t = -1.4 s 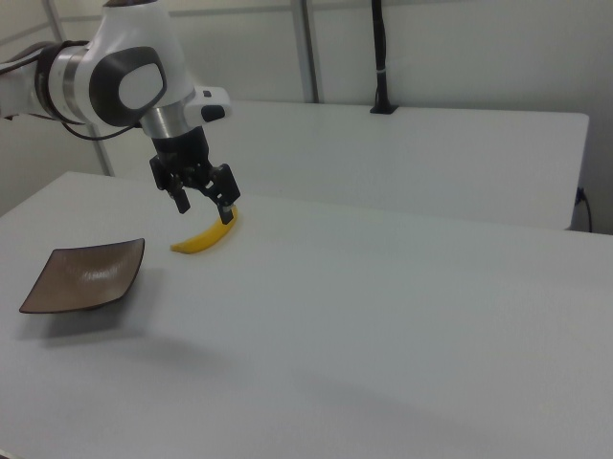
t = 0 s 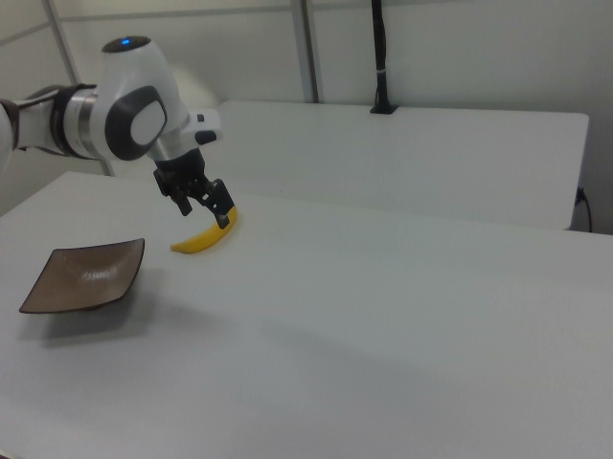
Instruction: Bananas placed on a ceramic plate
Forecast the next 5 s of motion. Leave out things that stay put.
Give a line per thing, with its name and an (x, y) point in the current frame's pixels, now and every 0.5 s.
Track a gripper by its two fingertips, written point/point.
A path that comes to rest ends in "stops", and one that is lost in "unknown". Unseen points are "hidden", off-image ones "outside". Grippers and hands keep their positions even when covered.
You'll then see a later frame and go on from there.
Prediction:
yellow banana: (210, 235) (210, 235) (210, 235) (209, 234) (205, 231) (188, 219) (170, 206) (139, 205) (91, 231) (90, 268) (89, 281)
black robot gripper: (186, 214)/(224, 228) (186, 202)/(219, 218) (189, 197)/(215, 213) (199, 213)/(219, 226) (205, 226)/(220, 234) (188, 214)/(203, 223) (171, 201)/(186, 211) (142, 201)/(157, 211) (92, 221)/(109, 232) (72, 228)/(100, 240) (98, 237)/(138, 243)

